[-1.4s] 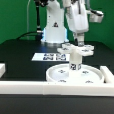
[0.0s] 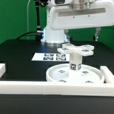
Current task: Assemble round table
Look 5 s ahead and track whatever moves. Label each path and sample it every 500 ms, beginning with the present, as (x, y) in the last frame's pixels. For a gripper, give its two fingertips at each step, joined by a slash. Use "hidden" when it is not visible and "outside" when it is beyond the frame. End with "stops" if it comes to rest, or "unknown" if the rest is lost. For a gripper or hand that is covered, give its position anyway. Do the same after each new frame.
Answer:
gripper: (73, 42)/(93, 40) (72, 43)/(89, 40) (73, 43)/(86, 40) (75, 45)/(81, 41) (75, 49)/(79, 45) (75, 51)/(78, 46) (75, 51)/(77, 47) (73, 51)/(76, 47) (70, 50)/(79, 48) (72, 48)/(85, 48) (71, 48)/(85, 49)

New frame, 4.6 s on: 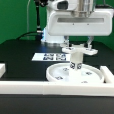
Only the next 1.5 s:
gripper: (71, 48)/(85, 48) (71, 49)/(84, 49) (72, 48)/(83, 50) (71, 48)/(84, 50)

